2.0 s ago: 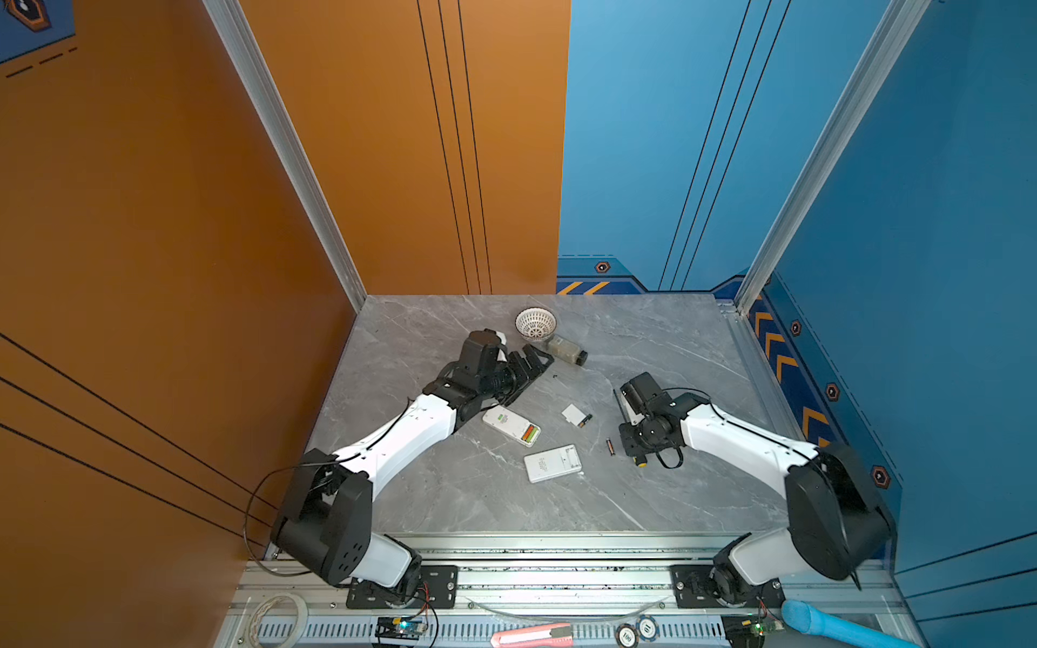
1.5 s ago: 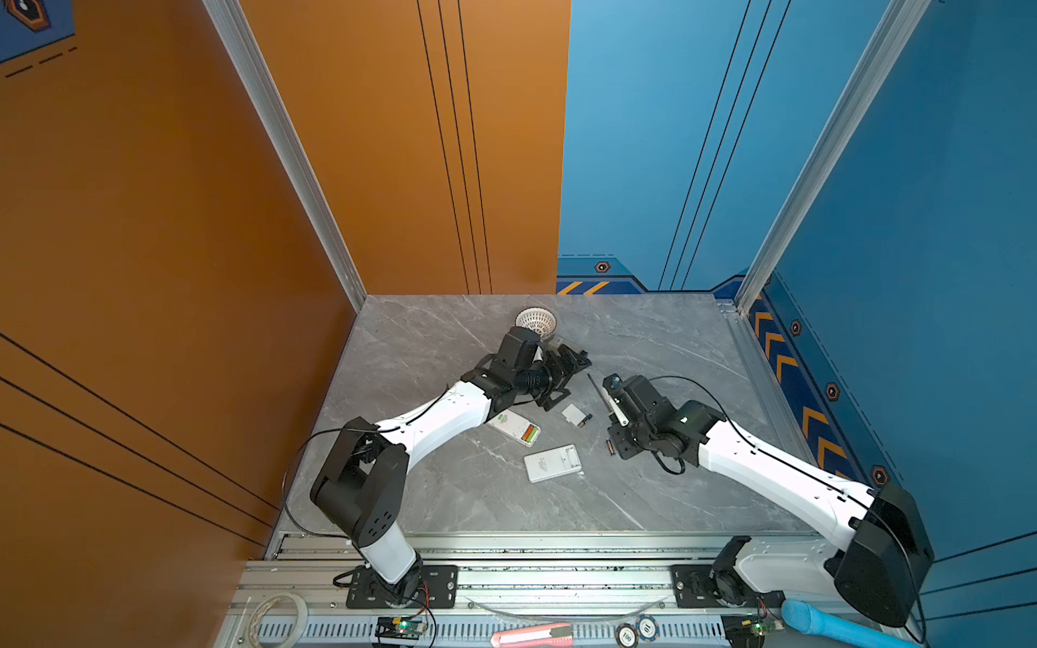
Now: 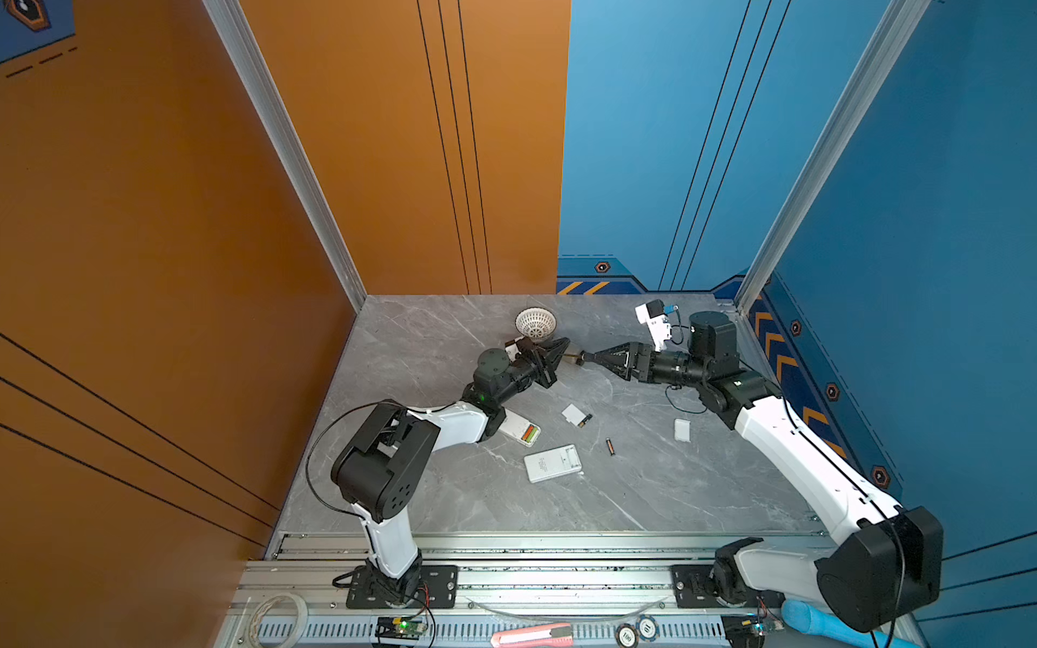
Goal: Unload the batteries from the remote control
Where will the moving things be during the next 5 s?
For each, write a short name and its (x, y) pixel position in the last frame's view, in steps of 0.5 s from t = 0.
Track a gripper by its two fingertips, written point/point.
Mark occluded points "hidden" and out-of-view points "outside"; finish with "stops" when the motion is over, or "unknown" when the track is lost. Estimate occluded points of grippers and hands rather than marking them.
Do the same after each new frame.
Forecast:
black and yellow screwdriver: (601, 360) (599, 360) (597, 365) (610, 374) (618, 382) (615, 387) (614, 391) (615, 394) (593, 405) (578, 414) (577, 413)
robot's left gripper: (569, 340)/(568, 339) (570, 340)/(570, 339) (565, 350)/(561, 333) (482, 345)/(500, 316) (466, 386)/(500, 406) (479, 400)/(491, 436) (497, 399)/(500, 434) (503, 407)/(504, 439) (502, 424)/(505, 445) (508, 414)/(510, 437) (508, 413)/(511, 435)
robot's right gripper: (595, 357)/(611, 360) (590, 357)/(600, 359) (593, 363)/(599, 365) (616, 369)/(624, 372) (615, 383)/(623, 386) (607, 385)/(615, 388) (608, 391)/(616, 394) (611, 391)/(619, 395) (589, 407)/(597, 410) (561, 416)/(570, 418) (566, 415)/(575, 416)

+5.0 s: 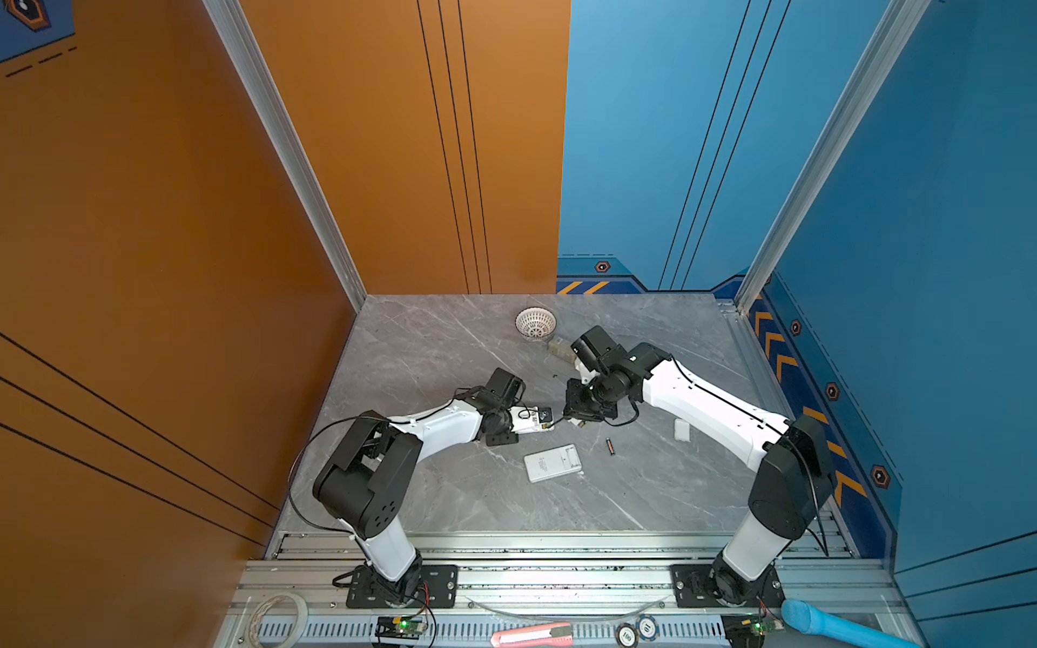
black and yellow screwdriver: (577, 413) (574, 413) (573, 412) (574, 411) (574, 411) (572, 414) (570, 421) (565, 432) (561, 445) (561, 444) (571, 431)
robot's right gripper: (565, 414)/(574, 416) (559, 420)/(569, 422) (561, 415)/(570, 417) (559, 411)/(569, 412) (559, 412)/(569, 413) (561, 416)/(570, 417) (555, 422)/(564, 421) (553, 433)/(562, 430) (553, 440)/(563, 438) (549, 435)/(558, 432) (554, 420)/(563, 417)

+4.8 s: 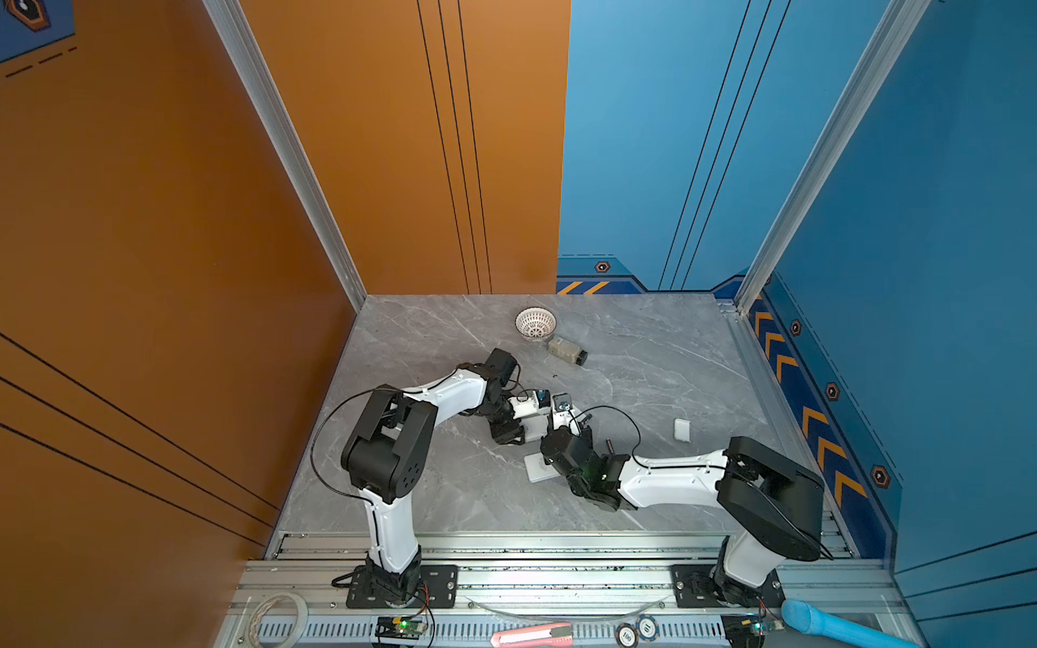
black and yellow screwdriver: (561, 444) (583, 416) stops
robot's right gripper: (550, 421)/(559, 419) (573, 414)/(582, 412) (567, 416)/(575, 414) (576, 427)/(585, 424) stops

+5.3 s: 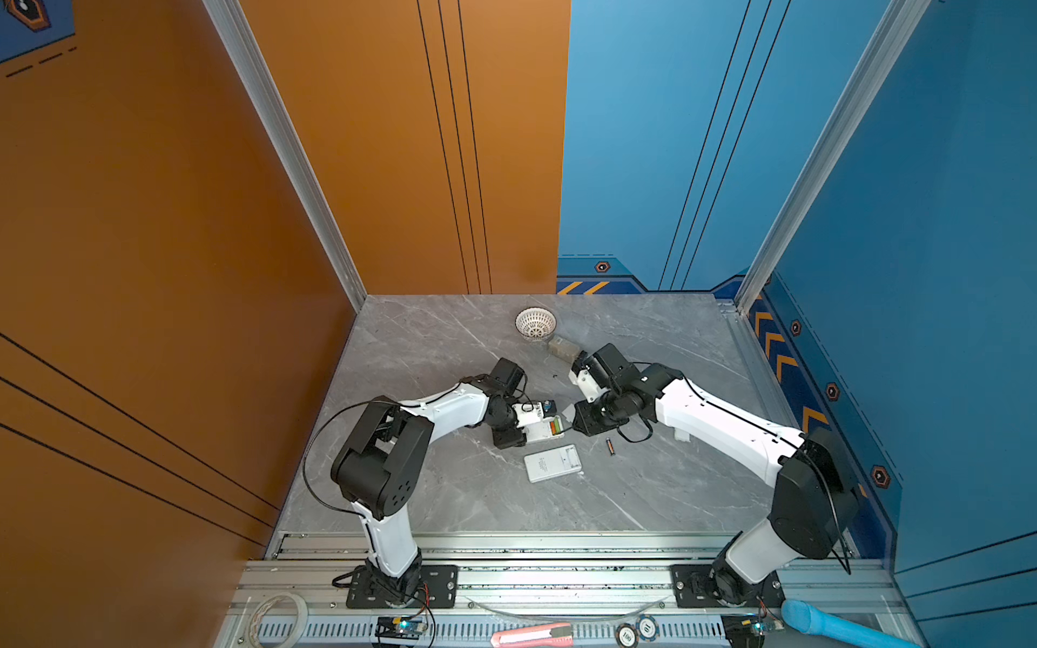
black and yellow screwdriver: (585, 420) (577, 437) (570, 454) (565, 458) (562, 451) (573, 440) (580, 411) (579, 403) (578, 413) stops
robot's right gripper: (576, 427)/(584, 425) (564, 436)/(573, 432) (564, 455)/(573, 450) (559, 459)/(569, 457) (557, 452)/(566, 450) (551, 432)/(560, 430) (586, 403)/(594, 402) (566, 410)/(574, 408) stops

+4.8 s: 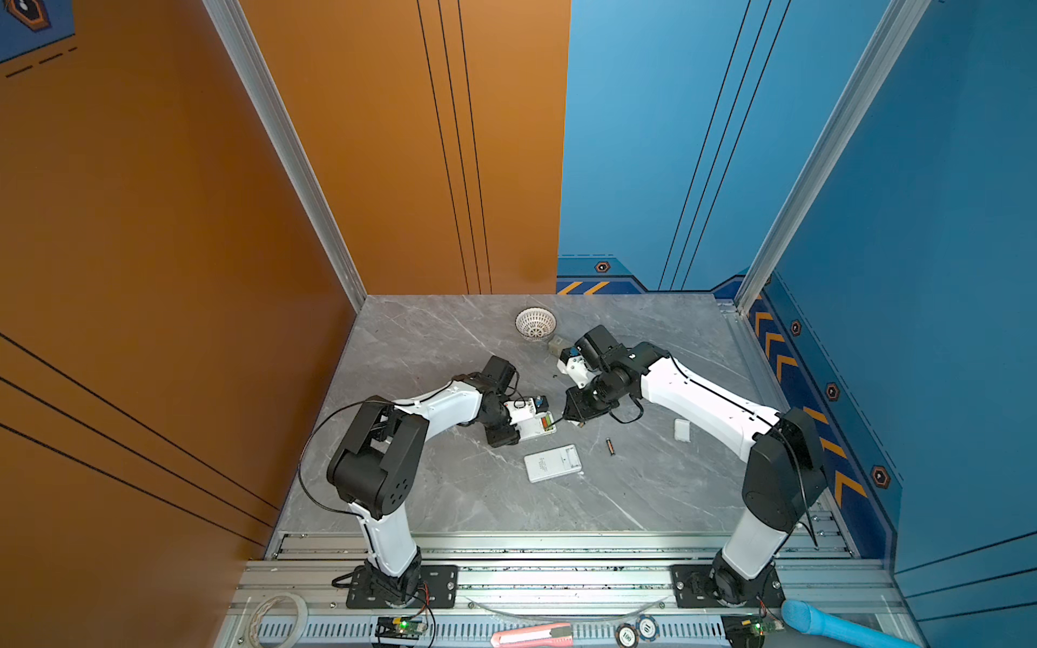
black and yellow screwdriver: (577, 411) (578, 412) (574, 421) (566, 434) (560, 422) (568, 391) (567, 387) (567, 399) (564, 406) stops
robot's right gripper: (566, 416)/(573, 414) (568, 418)/(576, 416) (566, 420)/(574, 417) (557, 437)/(565, 432) (554, 427)/(563, 424) (550, 375)/(559, 374) (555, 388)/(563, 386) (557, 413)/(565, 409) stops

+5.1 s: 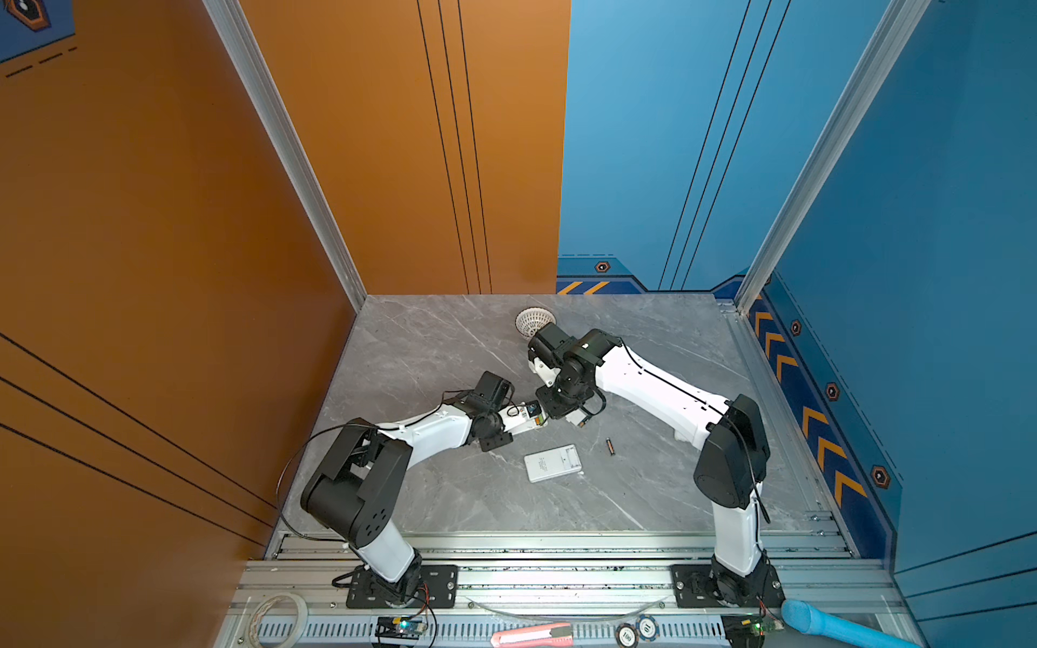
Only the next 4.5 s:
black and yellow screwdriver: (557, 405) (556, 403) (553, 413) (550, 422) (547, 429) (546, 431) (548, 426) (552, 422) (554, 417) (554, 412)
white remote control with batteries: (518, 426) (518, 426) (518, 425) (516, 424) (513, 419) (511, 415) (510, 410) (508, 405) stops
robot's left gripper: (498, 417)/(504, 437) (498, 417)/(504, 437) (498, 417)/(504, 437) (497, 417)/(503, 437) (494, 416)/(501, 436) (494, 409)/(502, 428) (494, 407)/(503, 425) (493, 403)/(503, 420) stops

